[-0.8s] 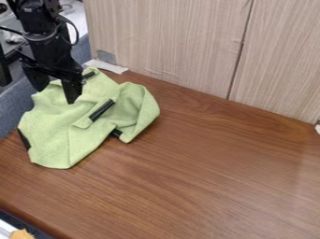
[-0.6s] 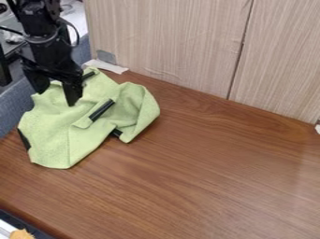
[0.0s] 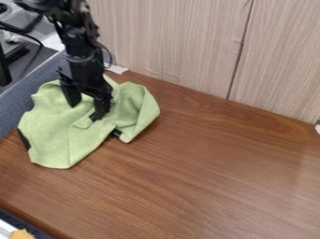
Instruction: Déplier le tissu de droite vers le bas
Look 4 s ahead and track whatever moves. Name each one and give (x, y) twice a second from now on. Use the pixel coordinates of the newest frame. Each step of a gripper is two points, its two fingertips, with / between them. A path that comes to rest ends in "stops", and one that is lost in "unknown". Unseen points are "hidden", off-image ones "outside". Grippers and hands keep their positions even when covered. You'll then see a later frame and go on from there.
green cloth: (84, 116) (84, 116) (82, 117) (83, 117) (87, 119) (90, 129) (92, 135) stops
black robot gripper: (73, 107)/(98, 119) (83, 111)/(100, 119) (88, 120)/(91, 122) (92, 109)/(95, 111) (110, 125)/(113, 126) (121, 162)/(124, 164) (128, 189)/(132, 191) (123, 180)/(135, 190) (114, 157)/(140, 182)

